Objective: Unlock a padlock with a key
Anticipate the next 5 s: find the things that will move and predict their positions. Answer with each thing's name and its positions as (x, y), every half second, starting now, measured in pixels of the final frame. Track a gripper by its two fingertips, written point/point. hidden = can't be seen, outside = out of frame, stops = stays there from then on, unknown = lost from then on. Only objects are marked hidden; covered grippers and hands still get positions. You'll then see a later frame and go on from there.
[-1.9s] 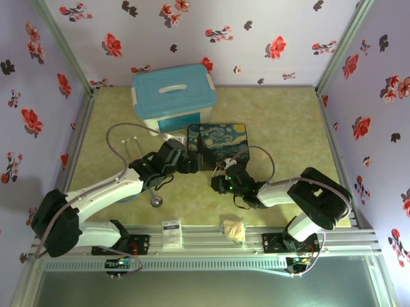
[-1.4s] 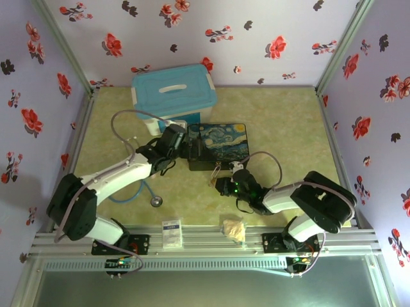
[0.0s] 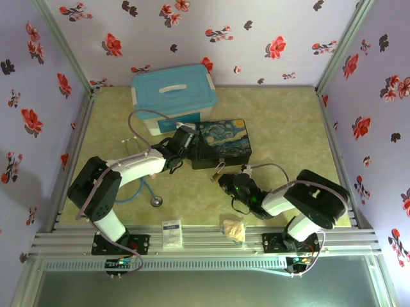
brass padlock with key: (218, 173) (215, 171) (215, 171) (215, 171) (215, 171) (213, 170) (215, 169) (216, 167) (223, 165) (228, 168) (232, 173)
robot's right gripper: (221, 176)/(221, 176) (220, 173)/(220, 173) (216, 170)/(226, 176) (212, 175)/(224, 176) (212, 174)/(223, 175) (210, 171)/(216, 171) (212, 172)/(214, 172) (215, 169)/(216, 169) (222, 166)/(223, 167) (228, 170)/(228, 171) (227, 177)/(227, 178)

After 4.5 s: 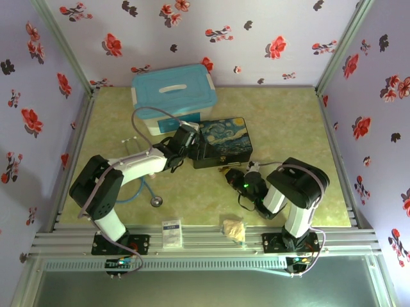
brass padlock with key: (228, 168) (232, 173) (241, 180) (247, 183) (244, 182) (243, 183) (248, 186) (248, 187) (247, 187) (251, 188) (252, 188)
robot's left gripper: (186, 142)/(203, 145) (186, 142)/(203, 145) (183, 144)/(201, 147) (177, 143)/(196, 147) (172, 149)/(192, 152) (172, 152)/(191, 155) (172, 152)/(192, 154) (170, 157)/(192, 159) (175, 165)/(196, 169) (174, 160)/(196, 161) (170, 154)/(192, 156)
robot's right gripper: (228, 170)/(228, 171) (227, 178)/(227, 178) (239, 181)/(239, 182) (252, 184)/(262, 190) (243, 182)/(256, 186) (237, 180)/(249, 183) (248, 190)/(262, 191) (242, 182)/(257, 184) (242, 189)/(256, 190) (250, 192)/(264, 192) (251, 189)/(266, 190)

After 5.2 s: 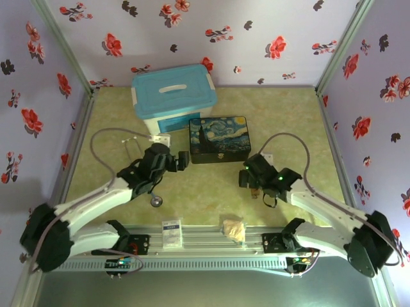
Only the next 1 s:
robot's left gripper: (162, 150)/(185, 151) (104, 153)/(129, 148) (102, 156)/(124, 149)
robot's right gripper: (246, 175)/(270, 176) (283, 144)/(306, 152) (285, 145)/(307, 153)

